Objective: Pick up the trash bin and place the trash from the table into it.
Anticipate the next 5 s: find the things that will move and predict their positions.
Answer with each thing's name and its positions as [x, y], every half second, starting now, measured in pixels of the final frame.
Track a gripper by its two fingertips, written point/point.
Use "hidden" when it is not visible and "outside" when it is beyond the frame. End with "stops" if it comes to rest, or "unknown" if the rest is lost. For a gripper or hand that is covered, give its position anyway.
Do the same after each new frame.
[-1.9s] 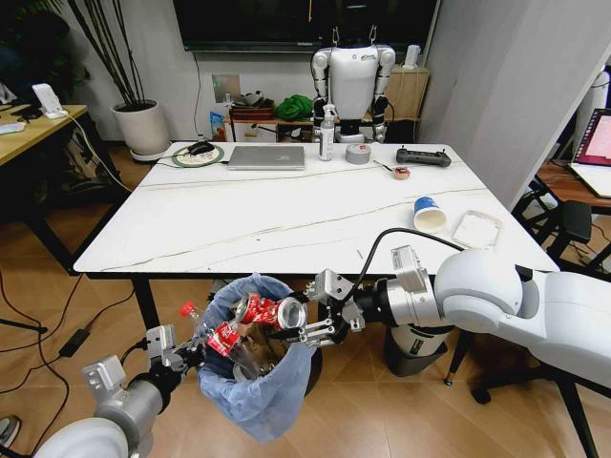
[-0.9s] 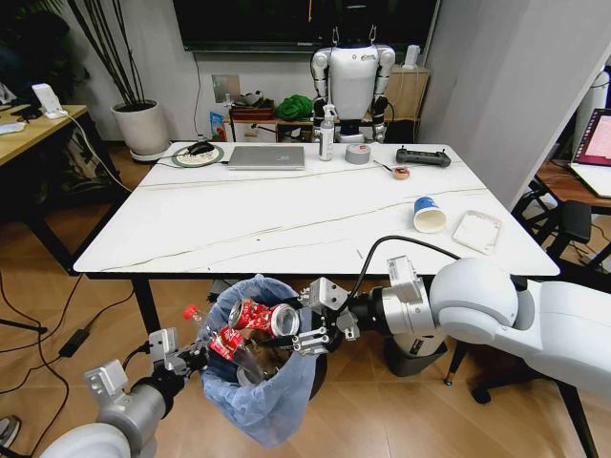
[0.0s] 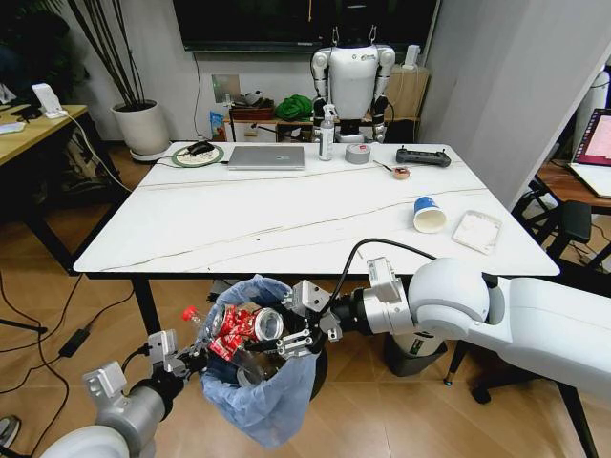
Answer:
trash bin with blue liner: [263, 361] [263, 361] [252, 363] [246, 361] [244, 360] [243, 360] [243, 360] [245, 360] [252, 362] [264, 365] [277, 368]
blue and white paper cup: [429, 215] [429, 215] [429, 215] [429, 215] [429, 215] [429, 215] [426, 215] [418, 210] [401, 196] [349, 254] [298, 313]
clear cola bottle with red cap: [226, 345] [225, 345] [214, 349] [207, 347] [205, 347] [204, 348] [205, 348] [206, 348] [214, 350] [227, 351] [240, 353]
brown paper bag: [263, 335] [263, 334] [254, 338] [248, 337] [245, 336] [244, 337] [244, 337] [246, 336] [254, 340] [266, 345] [278, 350]
robot's left gripper: [215, 335]/[215, 335] [215, 336]/[215, 336] [203, 337]/[203, 337] [196, 337]/[196, 337] [194, 337]/[194, 337] [192, 338]/[193, 337] [193, 337]/[193, 337] [193, 337]/[193, 337] [200, 336]/[201, 336] [218, 336]/[218, 336] [228, 341]/[228, 341]
robot's right gripper: [258, 316]/[253, 348] [265, 301]/[257, 353] [368, 206]/[346, 232] [423, 189]/[395, 200] [448, 205]/[420, 212] [450, 214]/[424, 219] [441, 216]/[430, 218] [434, 216]/[434, 216] [421, 175]/[421, 175] [334, 259]/[334, 259] [323, 303]/[323, 304]

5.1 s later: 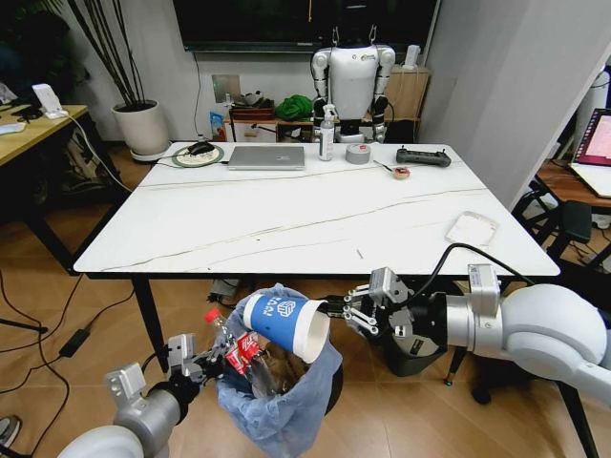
trash bin with blue liner: [280, 368] [292, 367] [297, 361] [295, 366] [289, 369] [287, 373] [288, 376] [281, 380] [264, 376] [255, 376] [253, 374]
blue and white paper cup: [287, 324] [281, 325] [274, 325] [263, 318] [263, 331] [270, 369] [282, 378] [279, 385] [264, 380] [256, 378] [254, 376]
clear cola bottle with red cap: [243, 353] [255, 347] [260, 341] [258, 346] [252, 351] [249, 354] [250, 358] [245, 364] [228, 363] [220, 362] [217, 361]
brown paper bag: [281, 351] [295, 345] [301, 339] [299, 343] [294, 347] [289, 348] [288, 346] [280, 349] [263, 345] [254, 344] [252, 343]
robot's left gripper: [230, 341]/[231, 341] [248, 331]/[249, 331] [253, 328]/[253, 328] [250, 332]/[250, 332] [244, 338]/[244, 338] [241, 343]/[241, 343] [241, 347]/[241, 347] [235, 352]/[236, 352] [216, 349]/[216, 349] [207, 351]/[207, 351] [204, 351]/[205, 351]
robot's right gripper: [318, 305]/[318, 306] [311, 306]/[311, 306] [295, 310]/[295, 310] [289, 300]/[289, 301] [287, 305]/[285, 310] [292, 298]/[283, 328] [302, 290]/[292, 324] [328, 246]/[312, 285] [380, 201]/[358, 230] [437, 186]/[408, 208] [466, 196]/[436, 211]

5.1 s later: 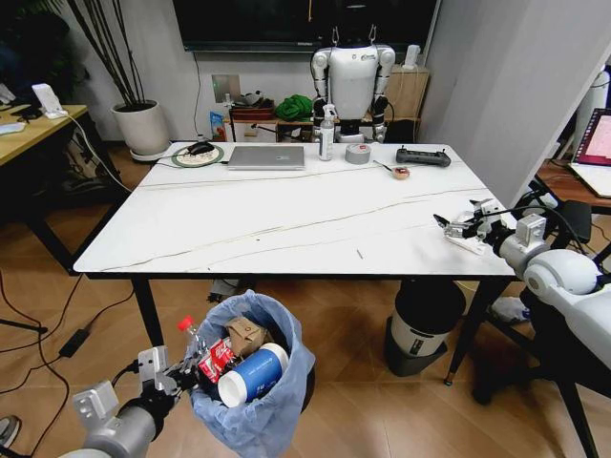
flat white plastic package: [472, 233] [472, 233] [472, 233] [472, 232] [471, 231] [460, 222] [440, 201] [379, 186] [324, 251] [301, 307] [303, 320]
robot's right gripper: [468, 201]/[438, 214] [470, 216]/[441, 229] [478, 219]/[449, 233] [479, 222]/[457, 233] [472, 227]/[467, 230] [467, 221]/[467, 221] [443, 195]/[443, 195] [389, 182]/[389, 182] [331, 251]/[330, 251] [310, 304]/[310, 304] [322, 302]/[322, 302]

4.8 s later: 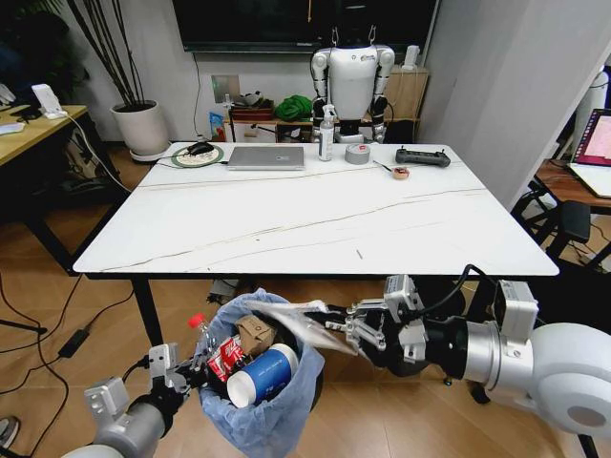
flat white plastic package: [301, 323] [307, 314] [311, 309] [311, 299] [291, 314] [291, 309] [274, 305] [261, 302] [256, 299] [229, 309] [235, 306]
robot's right gripper: [312, 313]/[312, 313] [319, 304]/[319, 304] [327, 299]/[327, 299] [325, 288]/[325, 288] [305, 305]/[305, 306] [302, 301]/[302, 301] [292, 291]/[292, 291] [278, 295]/[278, 296] [275, 291]/[275, 291] [243, 307]/[243, 308] [253, 297]/[253, 298]

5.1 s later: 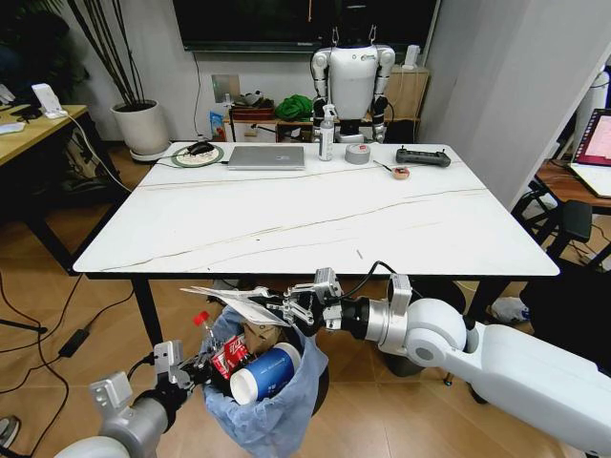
trash bin with blue liner: [265, 373] [264, 374] [264, 374] [262, 373] [262, 372] [261, 371] [261, 370] [259, 373] [253, 373] [244, 372] [236, 370]
blue and white paper cup: [265, 373] [264, 375] [264, 376] [262, 376] [262, 375] [261, 374] [261, 373] [259, 376] [253, 376] [244, 373] [236, 370]
flat white plastic package: [238, 304] [241, 308] [243, 313] [245, 318] [246, 329] [248, 336] [249, 337] [248, 341] [243, 343] [236, 343] [228, 343]
clear cola bottle with red cap: [230, 357] [228, 359] [226, 359] [224, 359] [224, 358] [222, 357] [222, 357] [221, 360] [215, 361] [208, 359] [200, 358]
robot's left gripper: [219, 346]/[219, 346] [217, 348]/[218, 348] [216, 348]/[216, 348] [214, 347]/[214, 347] [214, 347]/[214, 347] [213, 345]/[213, 345] [213, 344]/[213, 344] [213, 347]/[213, 347] [199, 350]/[200, 349] [191, 343]/[191, 343] [190, 344]/[190, 344]
robot's right gripper: [255, 298]/[254, 298] [258, 301]/[258, 301] [261, 306]/[261, 306] [263, 310]/[263, 311] [261, 313]/[258, 322] [270, 307]/[260, 341] [283, 308]/[273, 348] [303, 303]/[294, 350] [370, 244]/[353, 279] [439, 227]/[416, 251] [451, 225]/[427, 246]

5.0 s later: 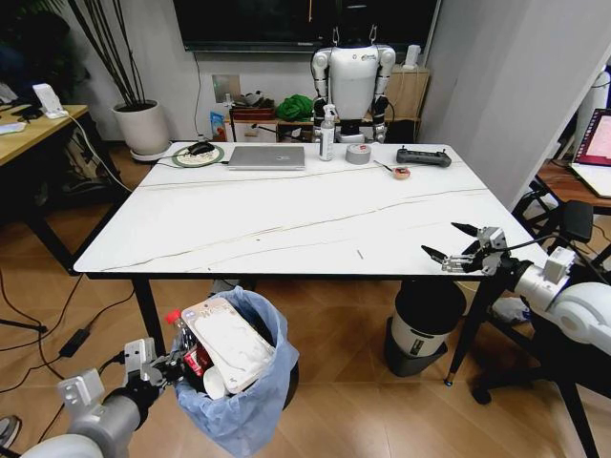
trash bin with blue liner: [236, 370] [238, 368] [240, 367] [239, 366] [239, 367] [240, 368] [222, 376] [217, 373] stops
blue and white paper cup: [236, 370] [237, 369] [239, 370] [239, 368] [239, 369] [239, 371] [224, 384] [219, 380] stops
flat white plastic package: [228, 343] [230, 341] [233, 341] [232, 340] [232, 341] [232, 343] [221, 355] [216, 351] stops
clear cola bottle with red cap: [200, 358] [201, 356] [203, 356] [201, 355] [201, 356] [201, 358] [188, 368] [182, 365] stops
robot's left gripper: [190, 344]/[190, 344] [192, 343]/[192, 343] [193, 341]/[193, 341] [193, 338]/[193, 338] [192, 338]/[192, 338] [192, 344]/[192, 344] [175, 353]/[175, 352] [168, 349]/[168, 349] stops
robot's right gripper: [451, 225]/[427, 246] [486, 213]/[460, 231] [536, 220]/[503, 233] [570, 242]/[532, 249] [587, 269]/[546, 275] [579, 280]/[539, 286] stops

